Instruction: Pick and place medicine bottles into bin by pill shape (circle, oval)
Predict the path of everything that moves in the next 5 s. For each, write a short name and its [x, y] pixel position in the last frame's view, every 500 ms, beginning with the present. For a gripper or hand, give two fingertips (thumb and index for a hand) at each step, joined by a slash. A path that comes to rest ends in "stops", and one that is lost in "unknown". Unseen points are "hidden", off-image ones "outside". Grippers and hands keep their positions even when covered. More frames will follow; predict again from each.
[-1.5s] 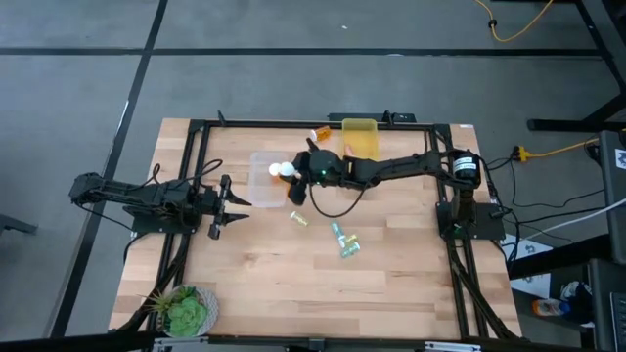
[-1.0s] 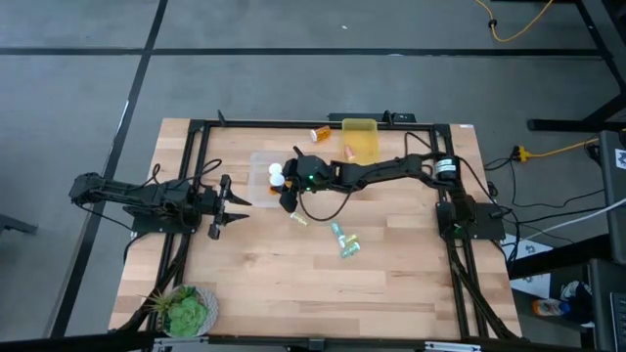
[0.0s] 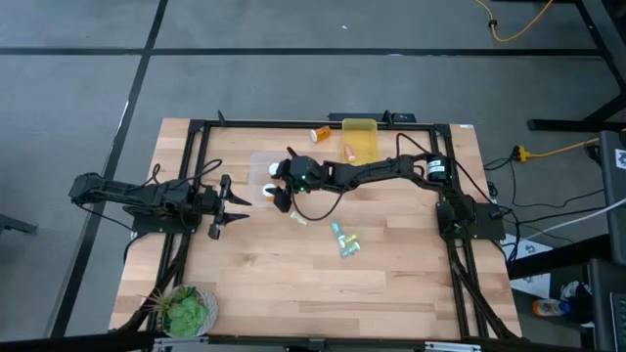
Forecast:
robot's right gripper: [266, 188]/[272, 176] [293, 176]/[300, 164] [299, 168]/[311, 161] [295, 178]/[308, 171] [291, 179]/[303, 174] [294, 180]/[306, 174] [297, 191]/[303, 180] [302, 186]/[310, 174] [295, 190]/[306, 183] [293, 191]/[304, 183] [316, 200]/[324, 189]

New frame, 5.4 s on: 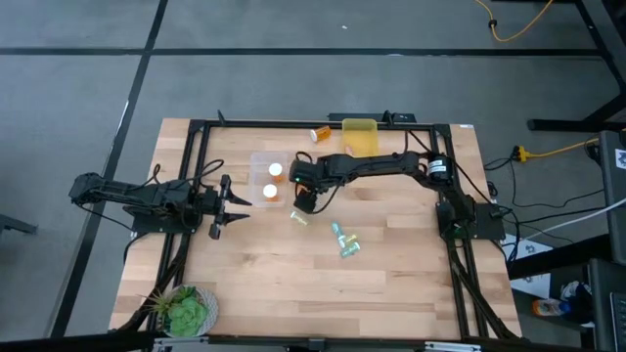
robot's right gripper: [305, 195]/[312, 183] [296, 191]/[302, 178] [315, 197]/[320, 185] [306, 193]/[310, 179] [302, 189]/[306, 175] [305, 188]/[309, 175] [301, 185]/[307, 170] [300, 182]/[308, 164] [299, 185]/[307, 167] stops

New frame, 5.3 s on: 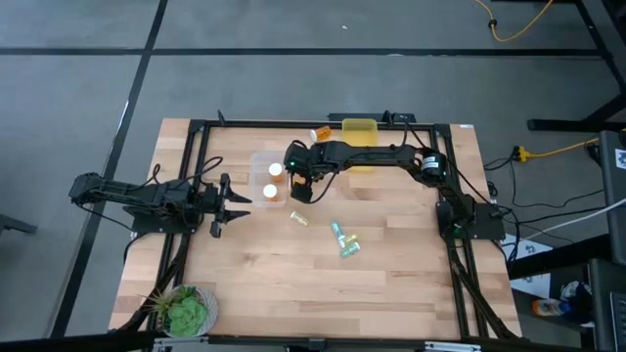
orange pill bottle with white cap: [299, 179] [298, 179] [298, 179] [298, 182] [295, 185] [294, 187] hidden hidden hidden [284, 167] [276, 173]
robot's right gripper: [298, 188]/[306, 170] [296, 187]/[304, 169] [296, 187]/[304, 169] [297, 193]/[302, 175] [293, 195]/[296, 176] [291, 196]/[293, 179] [291, 193]/[293, 182] [294, 172]/[298, 162] [267, 173]/[272, 163] [280, 171]/[284, 161] [264, 176]/[269, 166]

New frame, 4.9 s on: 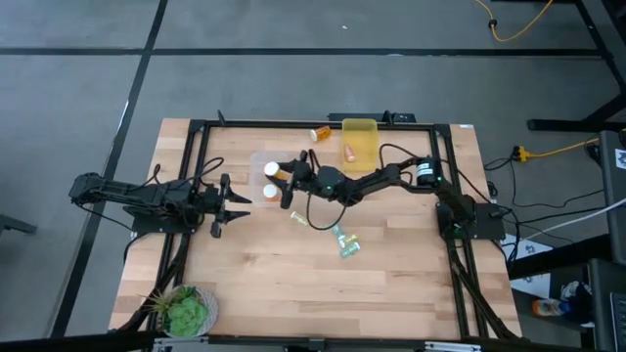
orange pill bottle with white cap: [321, 133] [321, 133] [321, 133] [321, 133] [321, 133] hidden [321, 133] [320, 132] [319, 132] [309, 133] [279, 156]
human hand: outside outside outside outside outside [339, 331]/[351, 320] [338, 326]/[345, 307] [337, 319]/[341, 300] [335, 315]/[339, 301] [333, 315]/[336, 304] outside
robot's right gripper: [266, 174]/[271, 164] [267, 178]/[272, 168] [267, 180]/[273, 170] [266, 182]/[274, 169] [276, 158]/[287, 147] [308, 136]/[319, 125] [317, 140]/[319, 125] [318, 141]/[316, 127] [326, 144]/[325, 133] [310, 138]/[311, 129] [278, 167]/[277, 158]

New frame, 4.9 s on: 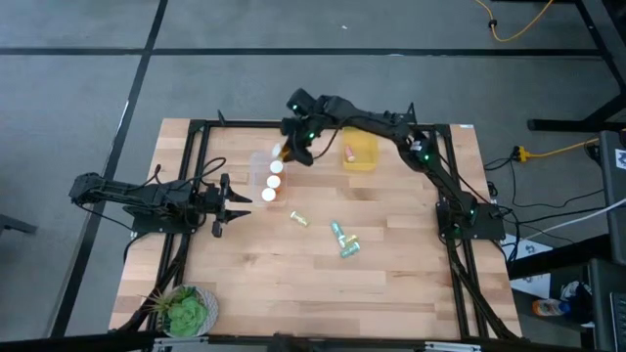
orange pill bottle with white cap: [282, 153] [267, 170] [295, 181] [324, 193] [313, 189] [273, 181] [264, 179] [257, 178] [256, 184] stops
robot's right gripper: [284, 161]/[283, 153] [269, 177]/[271, 167] [292, 185]/[295, 174] [325, 199]/[331, 189] [305, 194]/[312, 185] [264, 184]/[270, 174] [247, 182]/[253, 172] [250, 181]/[257, 171] [247, 186]/[254, 175] stops

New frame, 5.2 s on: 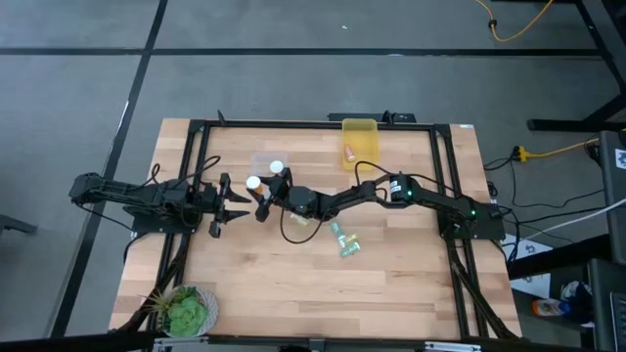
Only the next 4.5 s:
small pale yellow vial: [299, 218] [299, 218] [299, 218] [299, 218] [299, 218] [299, 218] hidden hidden hidden [349, 146]
robot's right gripper: [247, 188]/[254, 177] [244, 190]/[256, 173] [247, 174]/[262, 158] [319, 162]/[337, 146] [345, 186]/[361, 169] [308, 226]/[317, 207] [294, 225]/[302, 207] [294, 221]/[303, 204] [297, 216]/[302, 207] [319, 173]/[323, 167]

